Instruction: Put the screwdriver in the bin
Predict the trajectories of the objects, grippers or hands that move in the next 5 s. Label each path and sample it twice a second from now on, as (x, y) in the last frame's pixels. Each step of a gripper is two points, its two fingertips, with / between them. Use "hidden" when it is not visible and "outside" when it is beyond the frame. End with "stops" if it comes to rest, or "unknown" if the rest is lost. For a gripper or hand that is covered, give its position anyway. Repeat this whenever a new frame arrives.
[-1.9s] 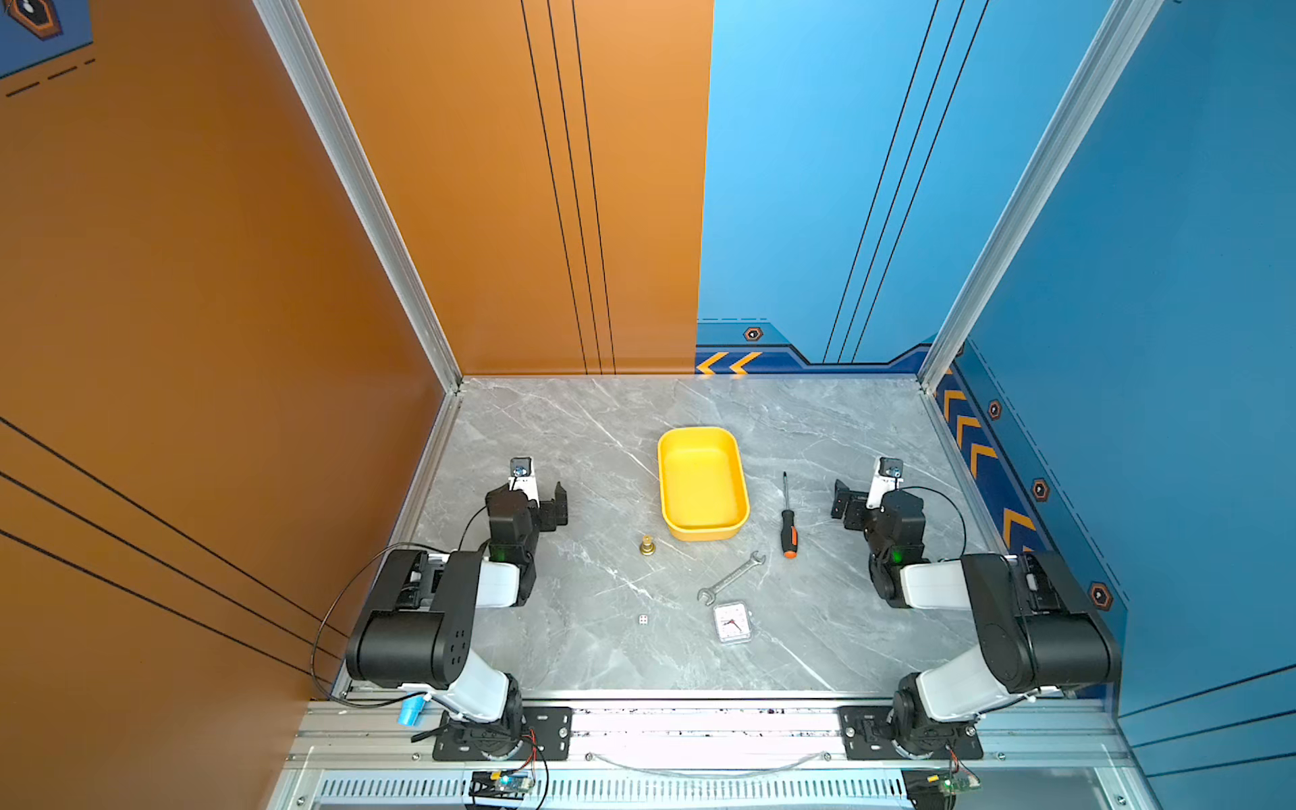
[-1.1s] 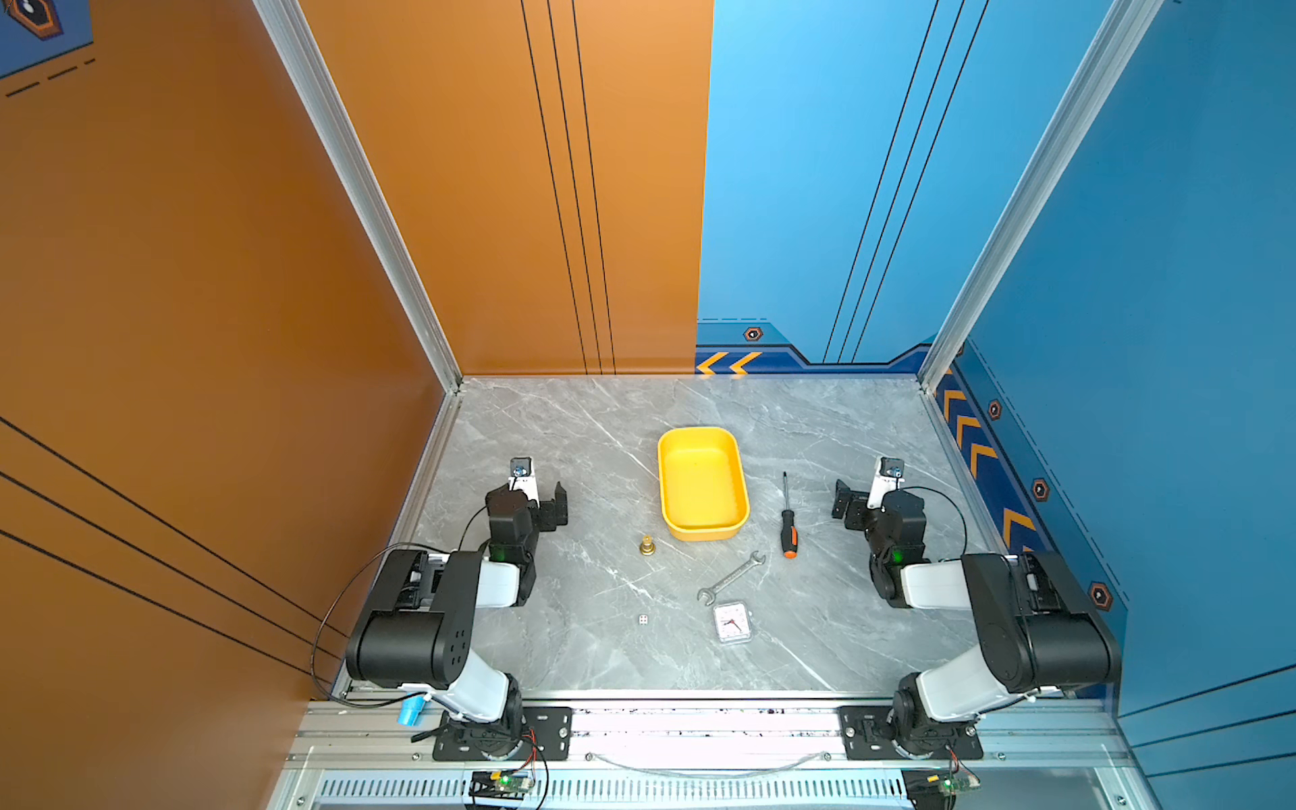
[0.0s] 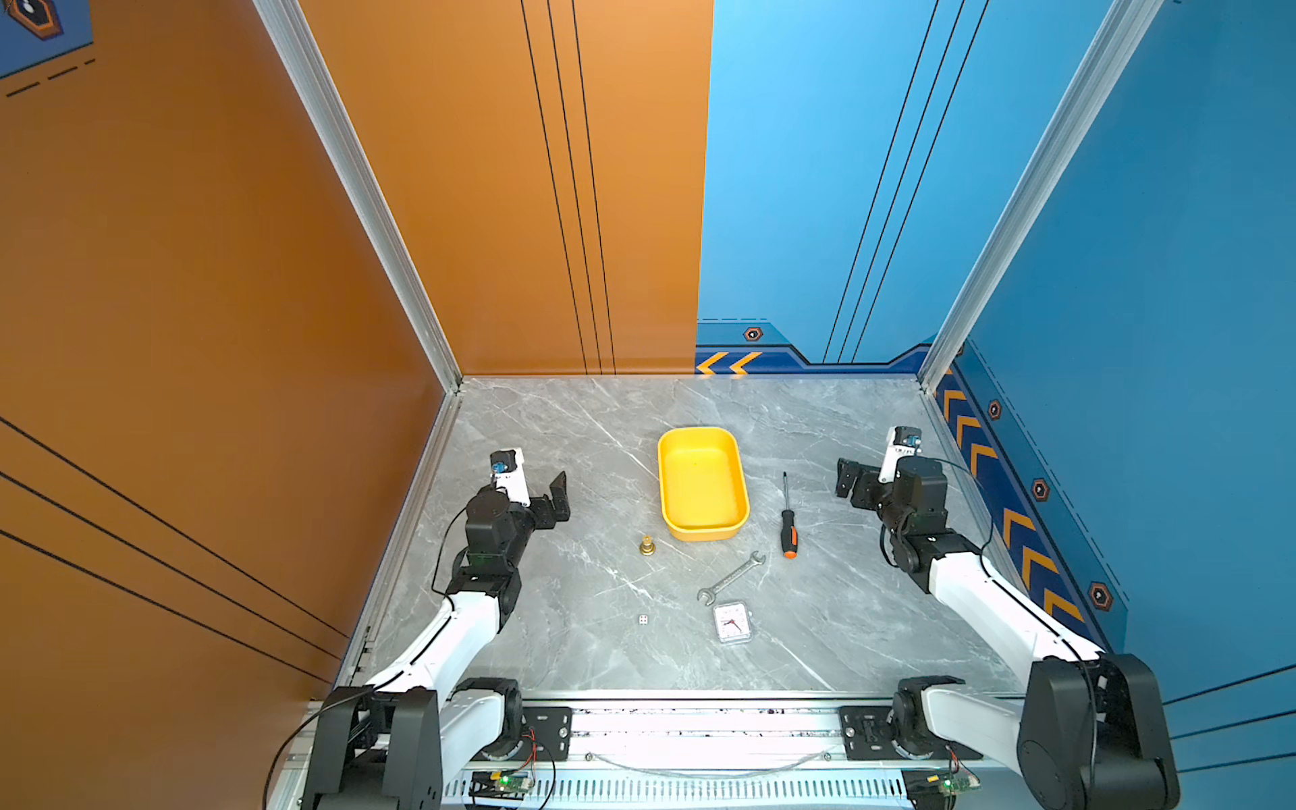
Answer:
black and orange screwdriver: (788, 518) (788, 518) (788, 518) (787, 518) (786, 518) (786, 518) (788, 515) (757, 452) (718, 453) (715, 477) (712, 483)
left gripper: (563, 482)/(563, 472) (587, 488)/(587, 478) (599, 494)/(601, 484) (604, 500)/(608, 486) (609, 506)/(615, 489) (614, 508)/(620, 490) stops
right gripper: (838, 472)/(840, 458) (784, 520)/(786, 508) (767, 529)/(772, 516) (772, 532)/(780, 522) (776, 535)/(788, 528) (780, 537)/(792, 533) (783, 535)/(796, 531) (755, 484)/(768, 480) (714, 477)/(726, 475) (708, 499)/(721, 497) (705, 504)/(718, 502)

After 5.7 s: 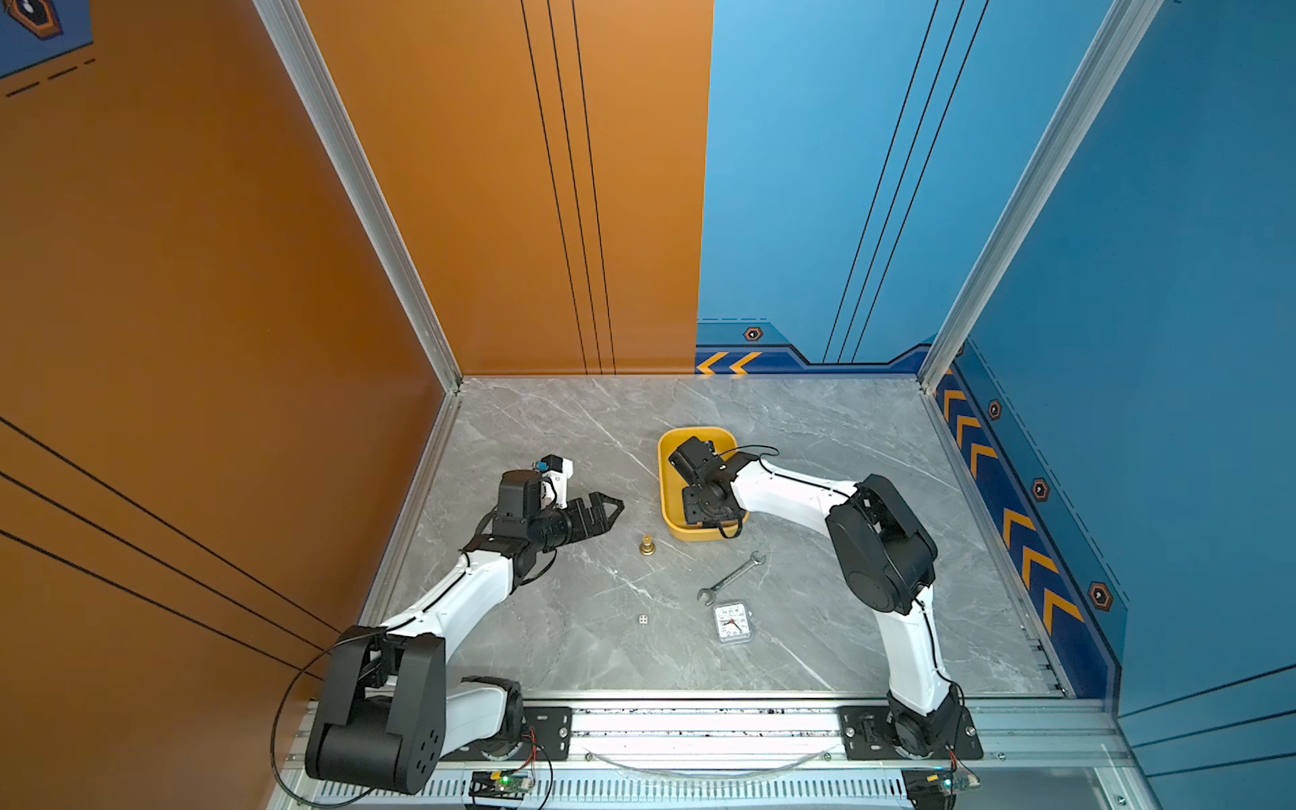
left gripper: (614, 518)/(624, 502) (611, 511)/(620, 496) (608, 500)/(614, 486) (574, 488)/(573, 476) (563, 496)/(558, 485) stops
right gripper: (701, 512)/(715, 510) (728, 517)/(737, 511) (771, 526)/(767, 514) (806, 510)/(801, 497) (829, 504)/(828, 491) (832, 502)/(833, 490) stops

